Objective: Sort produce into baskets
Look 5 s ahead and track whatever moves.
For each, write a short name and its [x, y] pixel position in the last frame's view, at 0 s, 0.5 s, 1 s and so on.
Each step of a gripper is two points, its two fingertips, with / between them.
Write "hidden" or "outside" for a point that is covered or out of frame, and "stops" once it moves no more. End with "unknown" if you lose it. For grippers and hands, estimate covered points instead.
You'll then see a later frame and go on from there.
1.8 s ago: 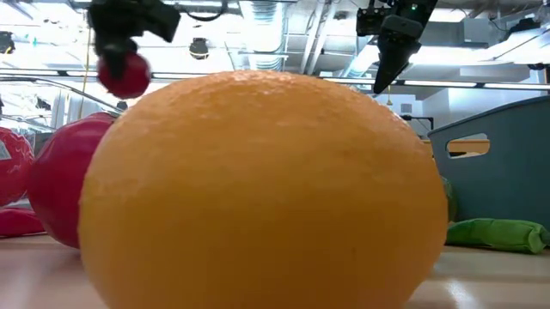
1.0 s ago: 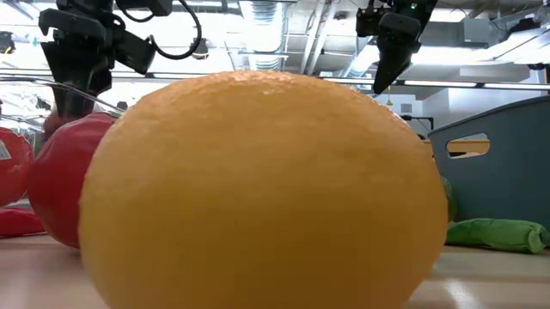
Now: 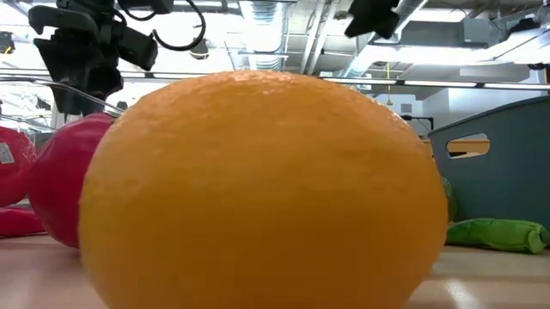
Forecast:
orange fruit: [263, 208] [263, 208] [263, 208] [263, 208] [263, 208] [263, 208] [263, 208] [282, 119] [301, 31] [440, 26] [523, 44]
robot's left gripper: [92, 126]/[76, 114] [110, 126]/[94, 112] [114, 124]/[98, 110] [117, 118]/[99, 102] [132, 83]/[109, 59] [132, 73]/[103, 50] [132, 73]/[108, 50] [132, 73]/[108, 50] [132, 73]/[108, 49] [148, 59]/[122, 29] [156, 50]/[129, 16]
robot's right gripper: [350, 14]/[346, 35] outside outside outside outside outside/[349, 34] [336, 24]/[258, 130] [358, 189]/[288, 181] [329, 15]/[281, 93] outside/[438, 12] outside/[539, 49]

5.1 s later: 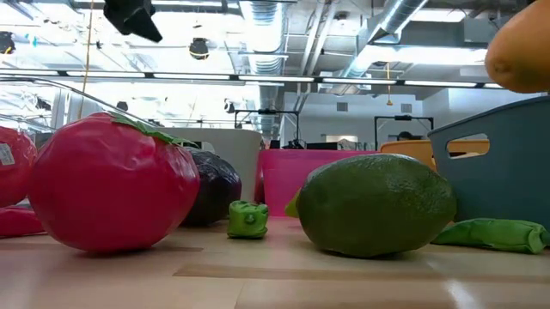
robot's left gripper: [160, 40]/[130, 3] [146, 16]/outside [98, 24]/outside [0, 52]/outside outside outside outside outside outside outside outside
robot's right gripper: outside/[541, 51] outside/[548, 50] outside/[548, 48] outside/[542, 52] outside/[540, 52] outside/[536, 45] outside/[538, 42] outside/[537, 40] outside/[535, 34] stops

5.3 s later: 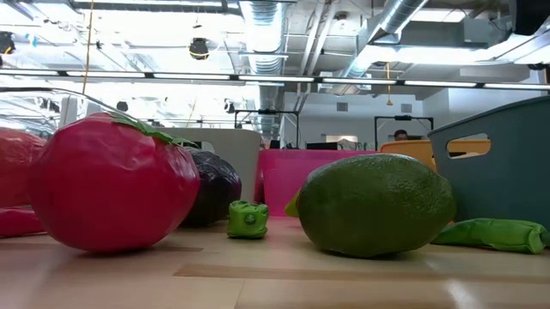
red chili pepper: hidden hidden [48, 2] [95, 42] [143, 82] hidden hidden hidden hidden hidden hidden
robot's left gripper: outside outside outside [140, 48]/[133, 53] [168, 77]/[169, 84] [169, 113]/[172, 121] [167, 124]/[170, 134] [184, 110]/[186, 121] [207, 69]/[208, 73] [177, 36]/[171, 30] [168, 17]/[161, 7]
robot's right gripper: outside/[534, 34] outside/[534, 34] outside/[533, 34] outside/[533, 33] outside/[521, 37] outside/[511, 37] outside/[511, 37] outside outside/[401, 27] [368, 87]/[351, 109] [350, 107]/[338, 118]

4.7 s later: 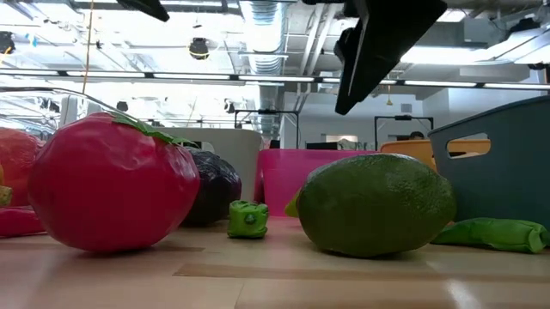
light green cucumber: [368, 203] [368, 203] [368, 203] [368, 203] [367, 197] [356, 154] [306, 92] [266, 86] [254, 94] stops
robot's left gripper: [170, 20]/[163, 11] [168, 17]/[161, 7] [168, 17]/[161, 7] [168, 17]/[161, 7] [168, 17]/[161, 7] [174, 9]/outside outside outside outside outside outside
robot's right gripper: [356, 100]/[342, 114] [364, 102]/[346, 116] [389, 184]/[361, 174] [395, 203]/[369, 192] [387, 200]/[372, 194] [372, 156]/[357, 159] [326, 69]/[314, 80] [272, 91]/[268, 92] [254, 89]/[257, 88] stops

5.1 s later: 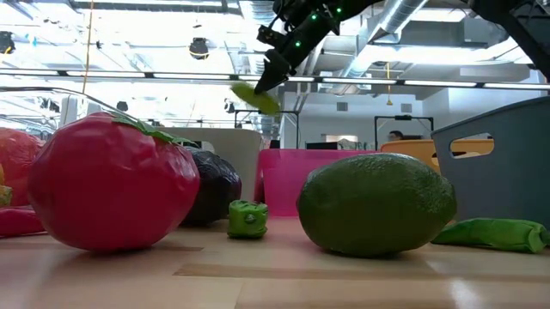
light green cucumber: [256, 98] hidden hidden hidden hidden hidden [268, 187] [268, 187] [259, 162] [248, 132] hidden
robot's right gripper: [255, 90]/[259, 90] [255, 90]/[260, 91] [267, 102]/[268, 108] [264, 145]/[261, 150] [267, 160]/[260, 163] [272, 178]/[264, 181] [277, 184]/[271, 185] [276, 184]/[273, 185] [266, 142]/[263, 143] [249, 121]/[250, 120] [246, 119]/[248, 117]

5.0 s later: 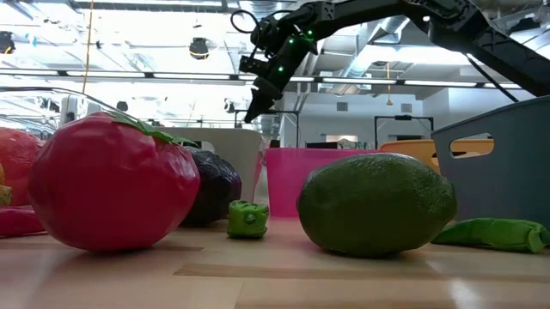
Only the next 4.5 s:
robot's left gripper: outside outside outside outside outside outside [183, 34]/outside [194, 34]/[144, 2] [196, 33]/[142, 7] [196, 33]/[142, 7]
robot's right gripper: [246, 119]/[248, 117] [248, 89]/[250, 88] [258, 58]/[257, 63] [277, 40]/[274, 51] [287, 35]/[283, 48] [315, 20]/[307, 37] outside/[335, 14] [394, 13]/[380, 35] [397, 37]/[394, 63] [397, 19]/[392, 60]

